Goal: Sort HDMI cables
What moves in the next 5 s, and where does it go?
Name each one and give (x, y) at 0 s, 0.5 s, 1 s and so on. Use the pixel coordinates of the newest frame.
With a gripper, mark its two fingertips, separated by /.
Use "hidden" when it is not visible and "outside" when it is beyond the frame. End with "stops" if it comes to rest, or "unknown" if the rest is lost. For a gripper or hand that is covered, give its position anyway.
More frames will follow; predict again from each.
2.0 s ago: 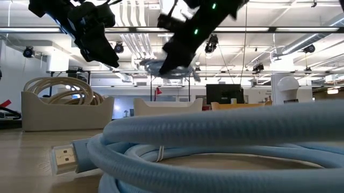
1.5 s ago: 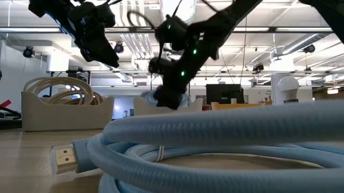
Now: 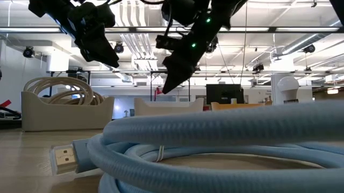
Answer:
light blue coiled HDMI cable: (215, 151) (215, 151) (215, 151) (218, 149) (233, 146) (218, 122) (175, 84) (167, 82) (169, 105) stops
robot's left gripper: (117, 64)/(116, 59) (117, 64)/(116, 59) (116, 64)/(116, 59) (116, 64)/(115, 59) (117, 63)/(116, 60) (117, 64)/(117, 60) (113, 72)/(113, 69) (116, 71)/(116, 67) stops
robot's right gripper: (164, 92)/(167, 89) (181, 86)/(177, 90) (207, 86)/(195, 98) (227, 147)/(213, 153) (216, 150)/(215, 151) (198, 101)/(198, 101) (177, 66)/(177, 66) (172, 67)/(172, 67) (177, 95)/(177, 95) (175, 91)/(177, 89) (180, 75)/(182, 73)

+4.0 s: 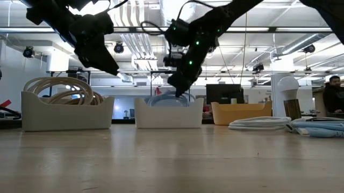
light blue coiled HDMI cable: (320, 128) (320, 128) (320, 128) (320, 128) (321, 128) (321, 128) (321, 128) (320, 128) (319, 129) (307, 121) (268, 95)
white coiled HDMI cable: (260, 124) (260, 124) (260, 124) (260, 124) (260, 124) (260, 124) (260, 124) (260, 124) (260, 124) (257, 124) (249, 124)
robot's left gripper: (116, 71)/(116, 67) (116, 71)/(117, 67) (116, 71)/(117, 67) (116, 71)/(116, 67) (119, 69)/(119, 65) (118, 69)/(119, 65) (118, 69)/(119, 65) (119, 69)/(119, 65) (119, 69)/(119, 65) (123, 64)/(122, 61) (126, 60)/(125, 57)
robot's right gripper: (177, 95)/(177, 95) (175, 91)/(177, 89) (180, 75)/(182, 73) (218, 76)/(220, 75) (259, 92)/(263, 90) (318, 106)/(326, 103) (315, 128)/(322, 127) (298, 115)/(304, 113) (303, 134)/(314, 132) (300, 134)/(303, 134) (243, 88)/(244, 88)

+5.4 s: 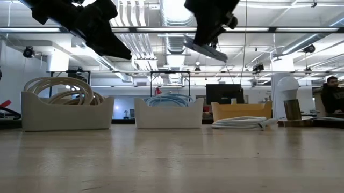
light blue coiled HDMI cable: (206, 49) (183, 62) (173, 89) (169, 100) stops
robot's right gripper: (196, 49)/(197, 49) (171, 58)/(173, 58) (163, 88)/(164, 88) (153, 100)/(159, 99) (146, 86)/(154, 84) (174, 76)/(180, 74) (222, 86)/(229, 84) (228, 120)/(235, 120) (221, 115)/(227, 114) (232, 124)/(238, 123) (235, 127)/(238, 127)

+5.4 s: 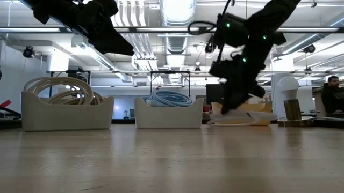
white coiled HDMI cable: (240, 118) (243, 100) (245, 89) (243, 102) (242, 105) (241, 108) stops
robot's left gripper: (132, 52)/(131, 48) (132, 51)/(131, 48) (132, 51)/(132, 47) (132, 51)/(132, 47) (132, 51)/(132, 47) (132, 51)/(132, 47) (132, 51)/(132, 47) (129, 47)/(125, 40) (107, 67)/(96, 58) (43, 86)/(18, 70) outside
robot's right gripper: (225, 115)/(225, 116) (221, 77)/(222, 77) (229, 89)/(230, 89) (226, 105)/(227, 104) (226, 109)/(229, 107) (220, 106)/(226, 102) (206, 97)/(213, 93) (189, 79)/(196, 77) (182, 76)/(188, 75) stops

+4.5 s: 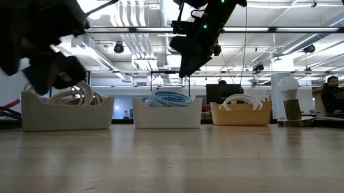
white coiled HDMI cable: hidden hidden hidden (101, 93) (150, 74) (162, 71) (172, 71) (199, 75) (227, 67) (236, 75) (239, 89)
robot's left gripper: (43, 86)/(18, 70) outside outside (118, 70)/(118, 70) (146, 56)/(146, 56) (157, 41)/(157, 41) (158, 51)/(159, 52) (158, 55)/(159, 56) (156, 59)/(157, 60) (154, 61)/(155, 62) (154, 61)/(156, 62)
robot's right gripper: (182, 77)/(187, 75) (182, 77)/(187, 75) (178, 73)/(184, 72) (153, 41)/(160, 45) (159, 46)/(165, 46) (170, 57)/(176, 55) (176, 59)/(177, 59) (195, 67)/(195, 67) (231, 57)/(231, 57) (247, 55)/(247, 55) (237, 79)/(237, 79)

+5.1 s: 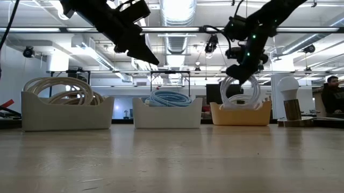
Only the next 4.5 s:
white coiled HDMI cable: (240, 92) (244, 100) (245, 99) (244, 100) (244, 104) stops
robot's left gripper: (154, 61)/(155, 62) (154, 61)/(156, 62) (154, 61)/(156, 62) (154, 61)/(156, 62) (154, 61)/(156, 62) (154, 61)/(155, 62) (145, 48)/(146, 48) (122, 31)/(123, 30) (109, 34)/(109, 31) (96, 29)/(95, 25)
robot's right gripper: (240, 83)/(240, 83) (247, 93)/(248, 92) (245, 87)/(248, 84) (242, 87)/(248, 83) (236, 92)/(242, 89) (225, 90)/(231, 88) (210, 67)/(215, 68) (221, 16)/(218, 24) (245, 8)/(237, 20) outside/(259, 13)

